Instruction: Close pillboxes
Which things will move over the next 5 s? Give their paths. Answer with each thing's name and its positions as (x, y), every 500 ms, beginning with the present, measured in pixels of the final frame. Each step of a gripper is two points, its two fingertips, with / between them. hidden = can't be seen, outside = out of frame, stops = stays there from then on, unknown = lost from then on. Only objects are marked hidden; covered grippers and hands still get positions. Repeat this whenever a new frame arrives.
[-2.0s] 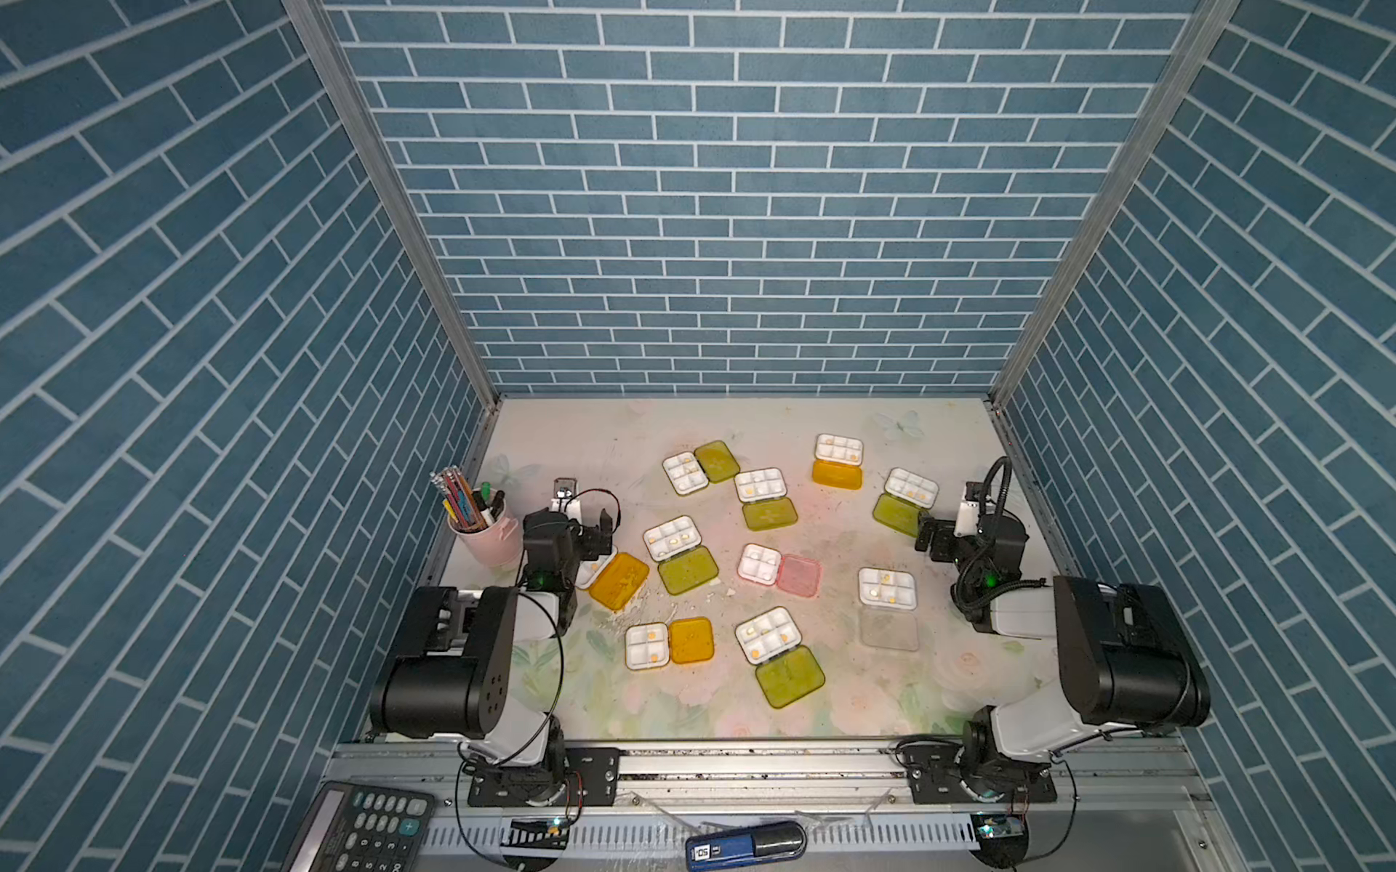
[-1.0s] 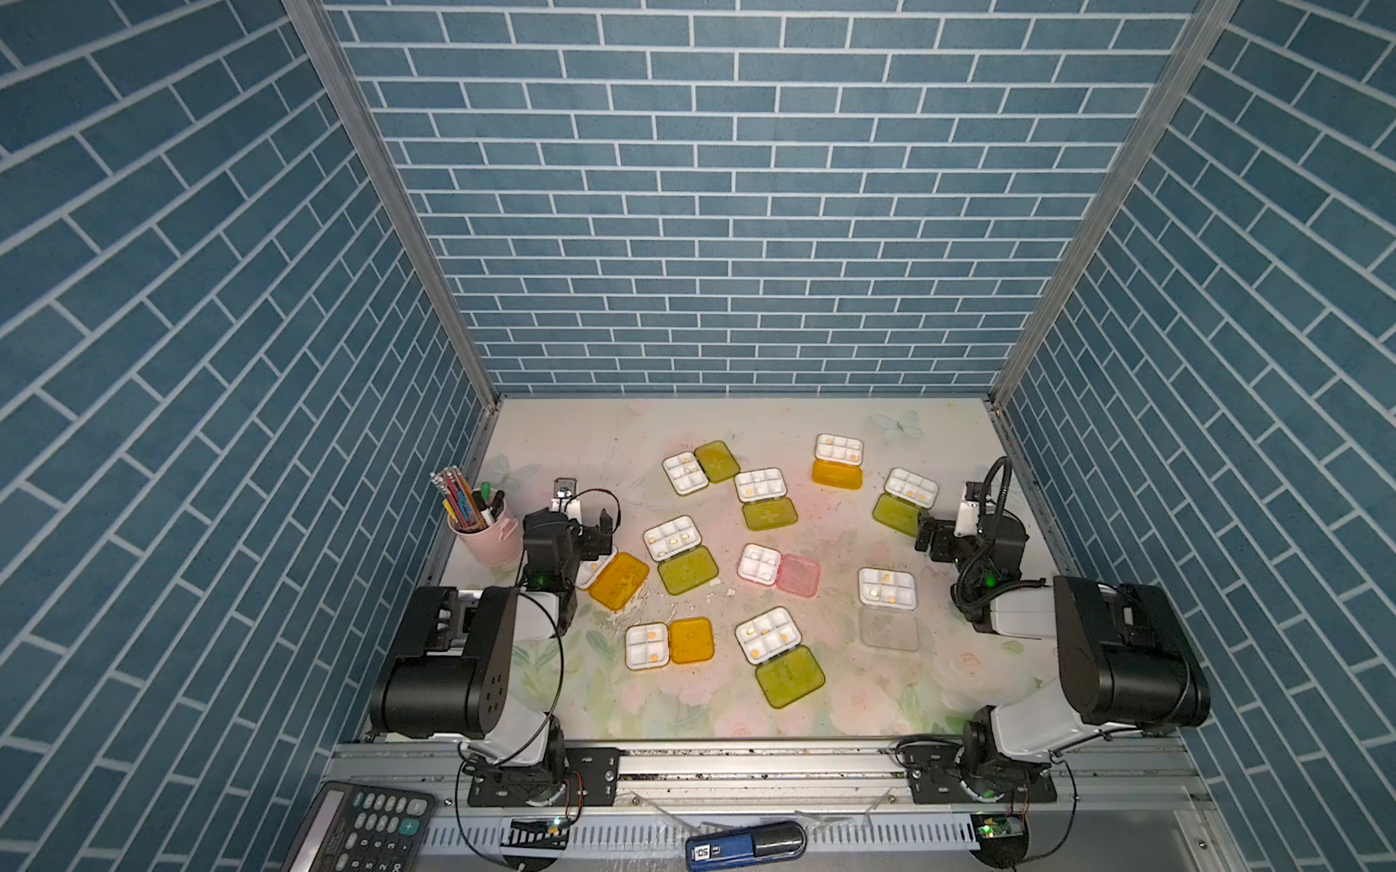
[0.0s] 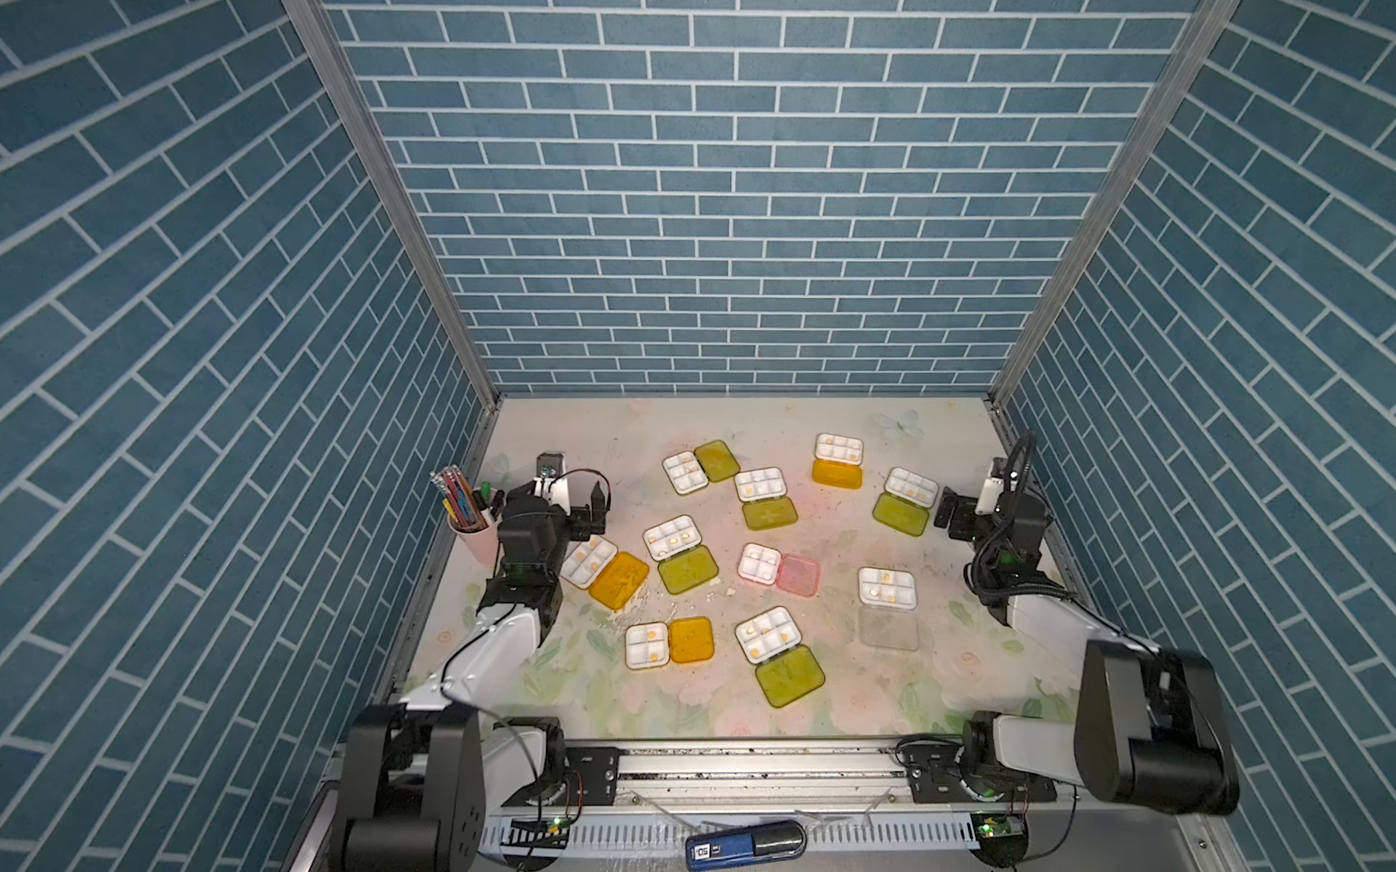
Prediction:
robot's left gripper: (540, 482)/(598, 485) (521, 420)/(579, 406) (632, 458)/(672, 442) (694, 527)/(737, 525) (656, 507)/(703, 501) (641, 501)/(688, 493) (634, 501)/(679, 488) (634, 501)/(679, 487) (639, 507)/(683, 493) (648, 509)/(691, 494) (679, 521)/(723, 512)
robot's right gripper: (948, 490)/(1003, 500) (959, 469)/(985, 487) (895, 548)/(920, 559) (851, 587)/(885, 593) (808, 624)/(853, 621) (779, 646)/(825, 633) (754, 675)/(805, 653) (755, 689)/(805, 661) (783, 694)/(833, 668) (814, 691)/(864, 668) (826, 695)/(874, 673)

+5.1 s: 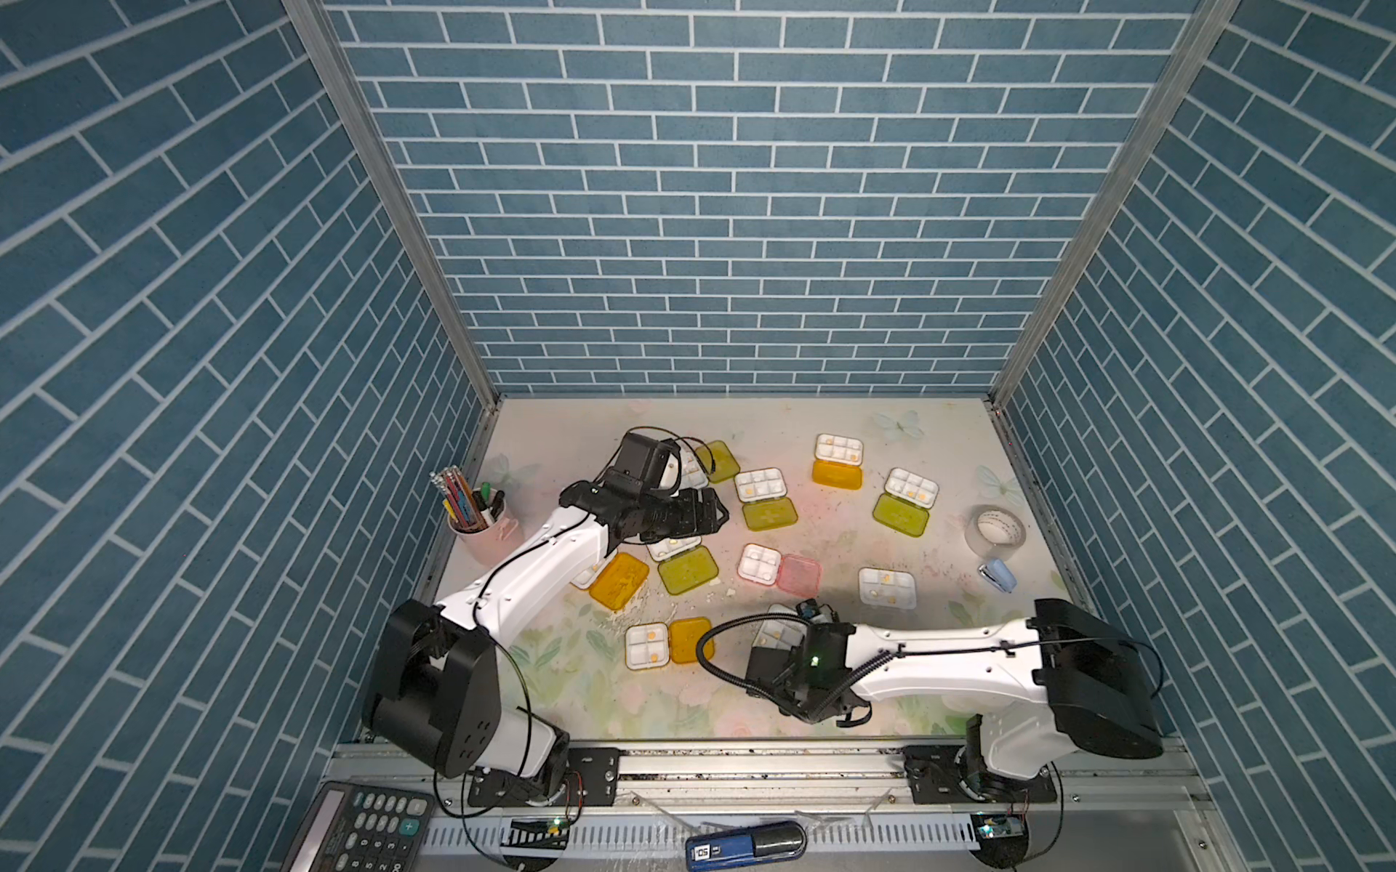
robot's left gripper: (684, 524)/(727, 516) (697, 527)/(739, 520) (698, 535)/(741, 532) (716, 565)/(758, 559) (734, 598)/(777, 595) (735, 615)/(780, 612) (747, 619)/(793, 615) (752, 623)/(798, 619) (753, 624)/(799, 619) (759, 625)/(804, 619) (731, 594)/(779, 584)
robot's right gripper: (824, 690)/(872, 670) (838, 640)/(883, 633) (849, 637)/(891, 644) (830, 644)/(866, 661) (821, 642)/(851, 662) (820, 634)/(847, 659) (820, 629)/(843, 655) (819, 630)/(841, 656) (814, 627)/(836, 652) (805, 613)/(826, 637) (788, 602)/(813, 624)

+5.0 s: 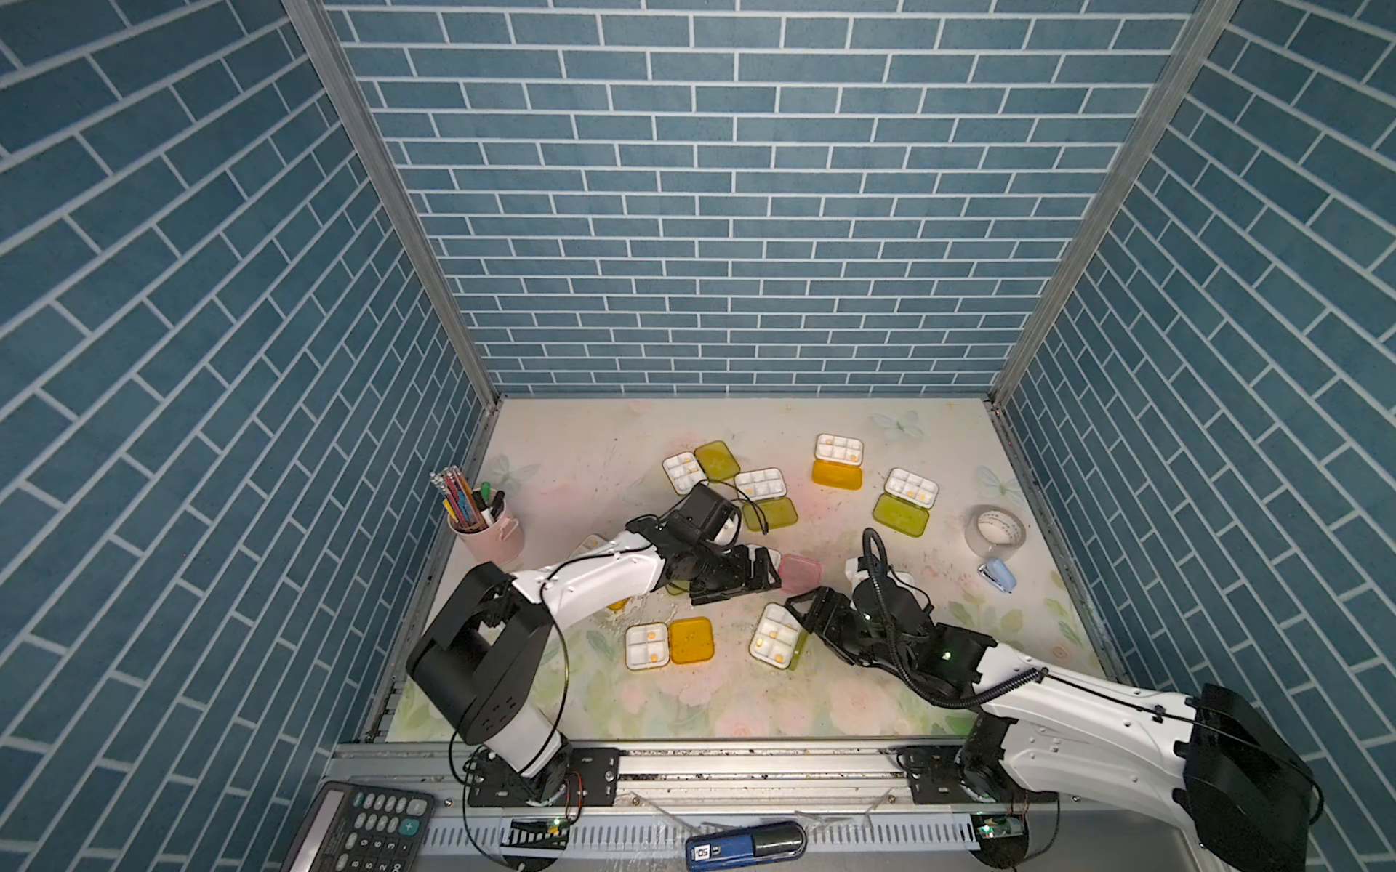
robot's left gripper: (731, 594)/(779, 584) (699, 560)/(746, 544) (709, 558)/(754, 541) (718, 560)/(760, 544) (711, 559)/(754, 542) (709, 557)/(752, 540) (708, 556)/(752, 539) (704, 553)/(747, 535) (693, 546)/(734, 524) (694, 541)/(734, 518) (692, 523)/(731, 504)
robot's right gripper: (788, 602)/(813, 624) (761, 583)/(788, 602) (790, 599)/(823, 615) (791, 623)/(829, 631) (779, 626)/(819, 632) (775, 624)/(815, 630) (776, 628)/(815, 633) (769, 618)/(809, 623) (754, 606)/(793, 609) (733, 608)/(767, 610) (742, 581)/(777, 581)

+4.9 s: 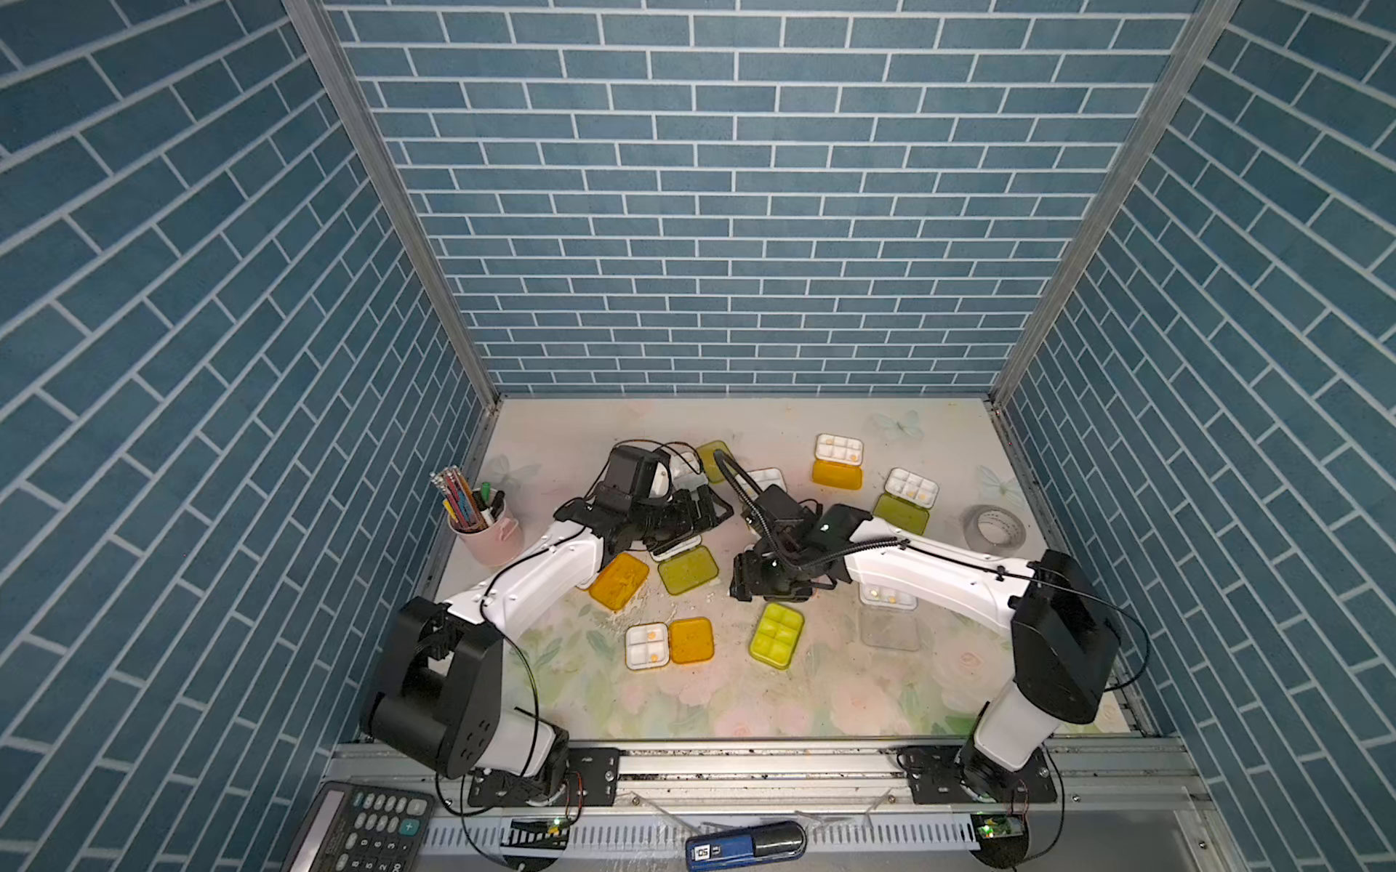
robot's left gripper: (692, 531)/(732, 510) (703, 487)/(746, 478) (731, 515)/(772, 507) (734, 540)/(775, 528) (735, 547)/(774, 531) (738, 552)/(776, 534) (740, 552)/(777, 533) (745, 552)/(782, 534) (743, 551)/(778, 528) (727, 537)/(760, 511) (726, 536)/(758, 510)
robot's right gripper: (734, 590)/(769, 591) (793, 573)/(828, 574) (798, 544)/(829, 557) (799, 541)/(828, 563) (798, 561)/(826, 585) (794, 557)/(819, 580) (788, 558)/(811, 580) (786, 550)/(807, 572) (784, 540)/(804, 563) (772, 527)/(792, 548) (773, 533)/(797, 551)

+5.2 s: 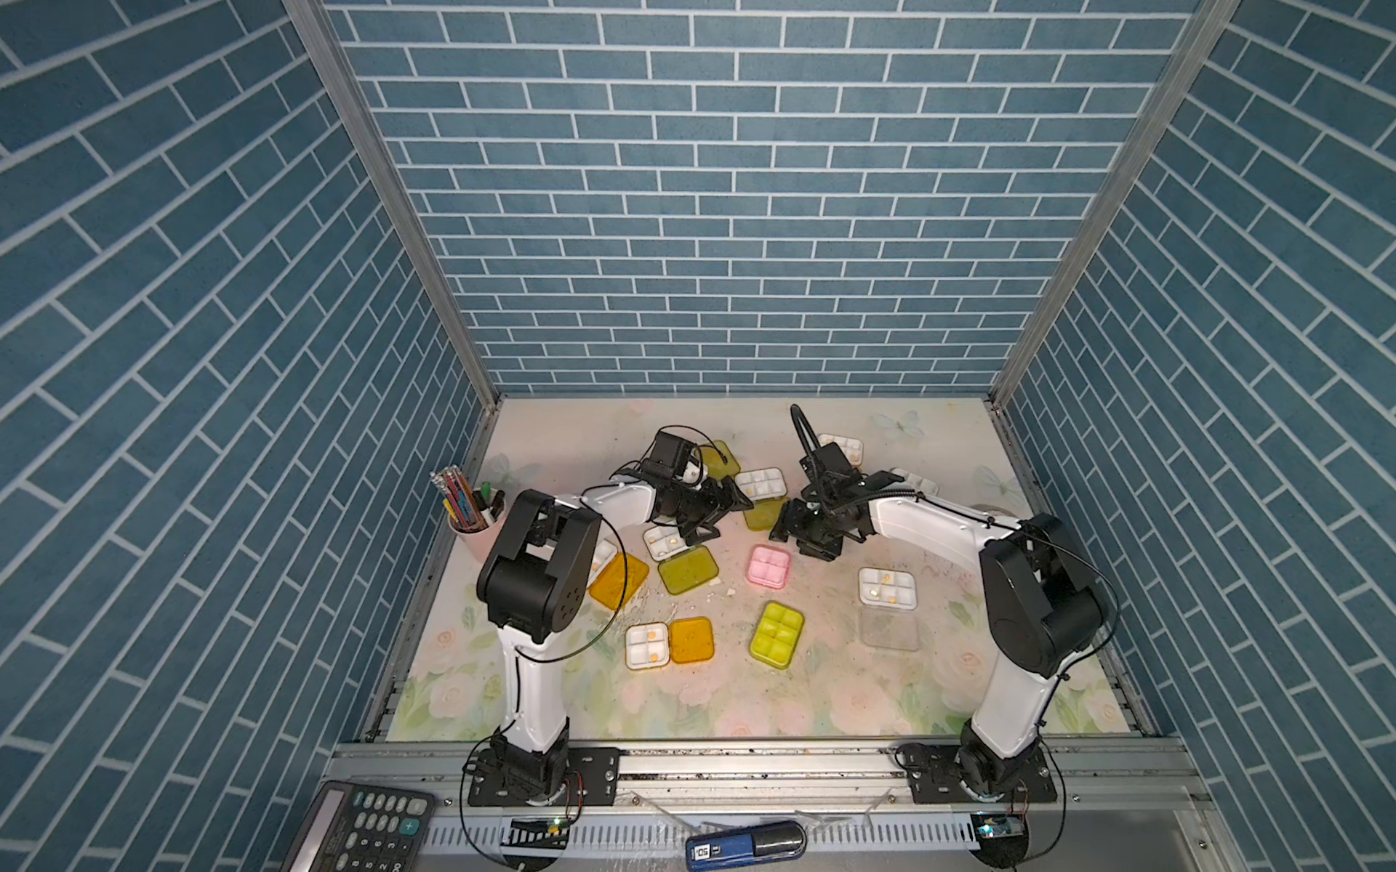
robot's left gripper: (720, 532)/(752, 506) (718, 528)/(750, 501) (718, 529)/(749, 503) (719, 530)/(750, 503) (722, 526)/(753, 499) (745, 515)/(775, 490) (797, 555)/(832, 541) (798, 566)/(834, 553) (783, 554)/(819, 541) (782, 552)/(819, 540) (805, 574)/(843, 565)
robot's right gripper: (771, 537)/(799, 550) (767, 566)/(799, 572) (771, 564)/(802, 568) (757, 539)/(789, 542) (746, 549)/(776, 552) (780, 541)/(817, 544) (879, 572)/(923, 585) (890, 574)/(930, 597) (878, 574)/(916, 596) (850, 550)/(878, 571) (853, 534)/(880, 553)

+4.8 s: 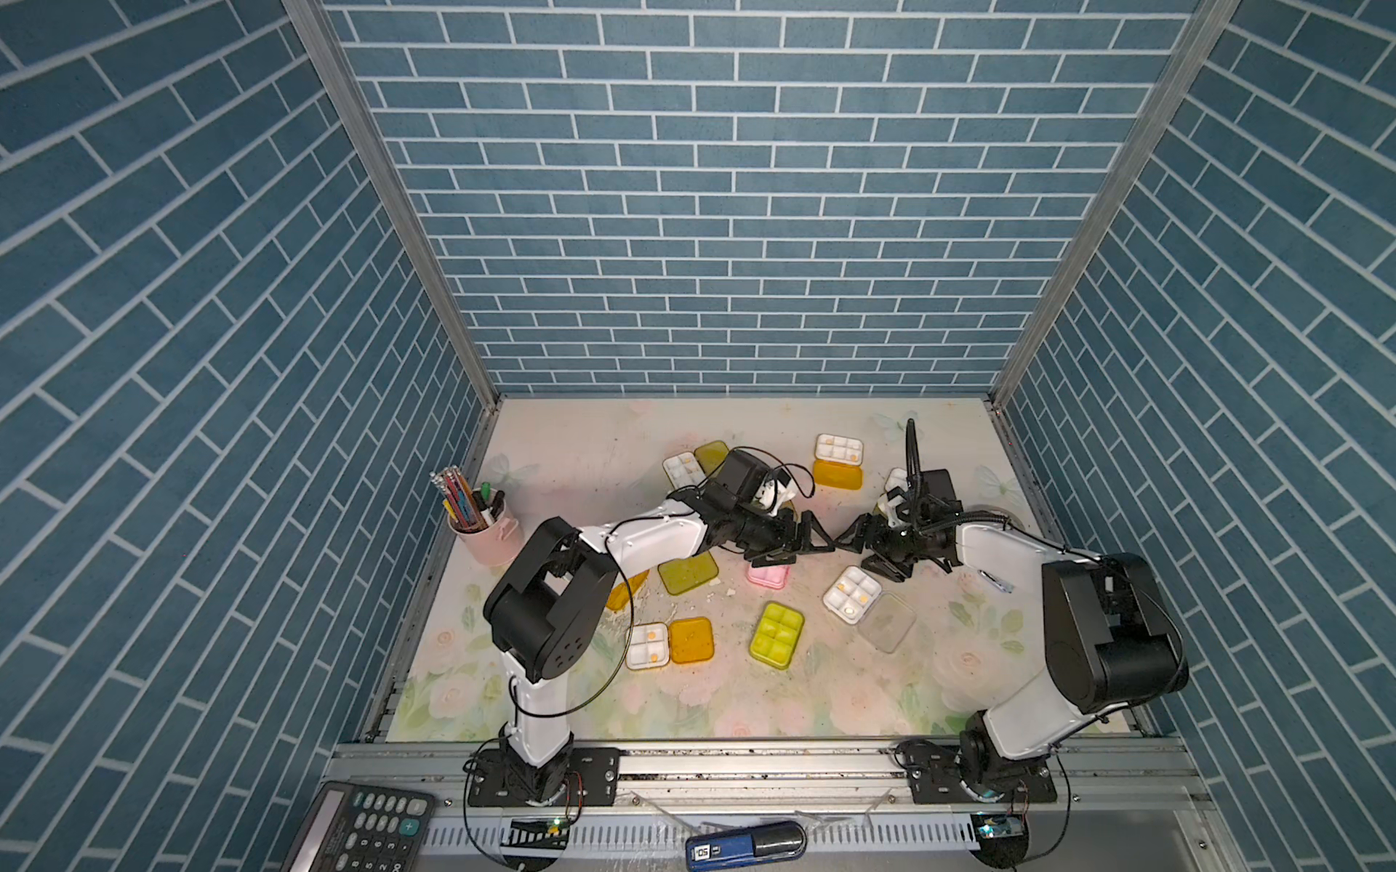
white pillbox with clear lid: (870, 610) (870, 610) (870, 610) (870, 610) (867, 609) (863, 602) (856, 594) (850, 588) stops
robot's left gripper: (797, 558)/(834, 547) (810, 589)/(851, 588) (812, 570)/(857, 570) (813, 591)/(856, 590) (821, 595)/(863, 596) (823, 598)/(865, 601) (823, 601)/(864, 599) (801, 553)/(839, 543) (799, 554)/(837, 544) (781, 547)/(819, 534) (750, 540)/(790, 522)
robot's right gripper: (837, 543)/(862, 563) (885, 571)/(920, 592) (894, 620)/(929, 647) (881, 619)/(909, 649) (872, 612)/(898, 642) (873, 603)/(897, 630) (872, 588)/(895, 614) (870, 572)/(894, 596) (846, 561)/(870, 581) (854, 559)/(880, 571) (843, 583)/(875, 591)

